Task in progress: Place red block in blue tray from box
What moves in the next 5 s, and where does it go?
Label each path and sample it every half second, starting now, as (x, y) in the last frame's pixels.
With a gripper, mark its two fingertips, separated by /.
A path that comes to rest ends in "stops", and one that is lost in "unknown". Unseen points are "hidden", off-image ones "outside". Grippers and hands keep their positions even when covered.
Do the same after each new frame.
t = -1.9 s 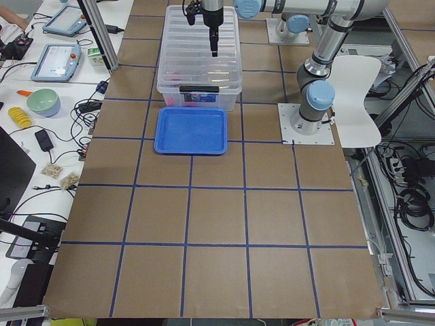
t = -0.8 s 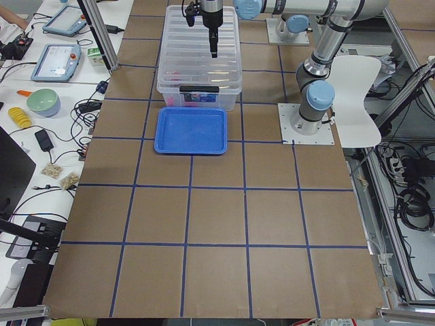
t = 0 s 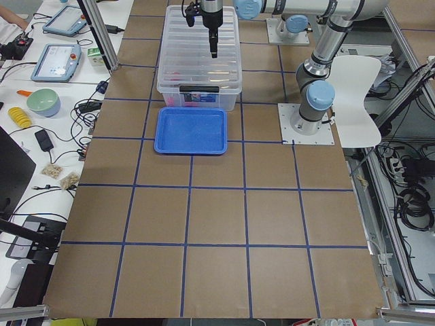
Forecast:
clear plastic box lid: (200, 48) (200, 46) (200, 41) (200, 36) (201, 31) (201, 25) stops
robot's left gripper: (215, 58)/(215, 44) (215, 58)/(215, 44) (215, 58)/(215, 44) (215, 58)/(215, 44) (215, 58)/(215, 45) (215, 58)/(215, 45) (213, 58)/(213, 44) (208, 61)/(209, 47) (204, 71)/(204, 57) (204, 74)/(204, 63) (202, 80)/(202, 70)
robot's right gripper: (200, 4)/outside (199, 13)/(199, 4) (198, 11)/(198, 3) (198, 7)/outside (199, 2)/outside outside outside outside outside outside outside

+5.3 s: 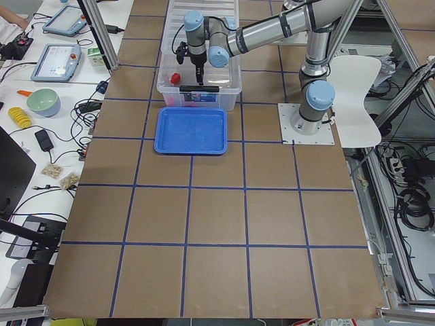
red block: hidden hidden hidden hidden hidden hidden (193, 71) (191, 73) (188, 96) (189, 115) (189, 125)
robot's left gripper: (202, 85)/(203, 75) (201, 89)/(202, 78) (203, 93)/(203, 83) (204, 94)/(205, 83) (204, 94)/(204, 88) (202, 91)/(202, 86) (199, 76)/(199, 71) (195, 71)/(195, 66) (193, 102)/(194, 96) (191, 126)/(192, 119) (196, 132)/(196, 126)

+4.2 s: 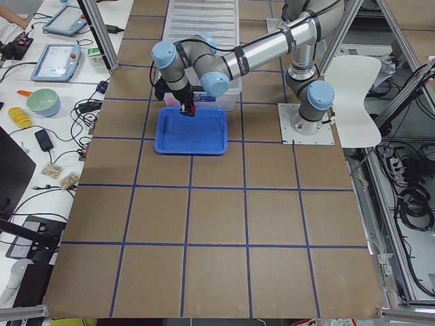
red block: (188, 111) (189, 120) (189, 129) (189, 134) stops
clear plastic box lid: (201, 22) (201, 22) (201, 22) (201, 22) (201, 22) (201, 22) (201, 22) (201, 24) (201, 31) (200, 40) (200, 46)
robot's left gripper: (192, 117)/(193, 110) (193, 130)/(194, 124) (196, 135)/(196, 129) (193, 138)/(194, 132) (190, 141)/(191, 129) (185, 125)/(187, 109) (190, 89)/(193, 73) (203, 59)/(205, 44) (213, 57)/(214, 43) stops
robot's right gripper: outside outside outside outside outside outside outside outside outside (204, 5)/outside (203, 9)/(202, 1)

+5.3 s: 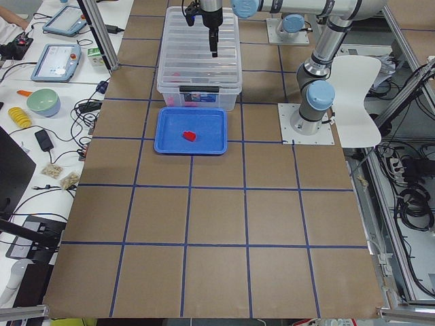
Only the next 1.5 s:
robot's right gripper: (203, 11)/(202, 3) (197, 2)/outside outside outside

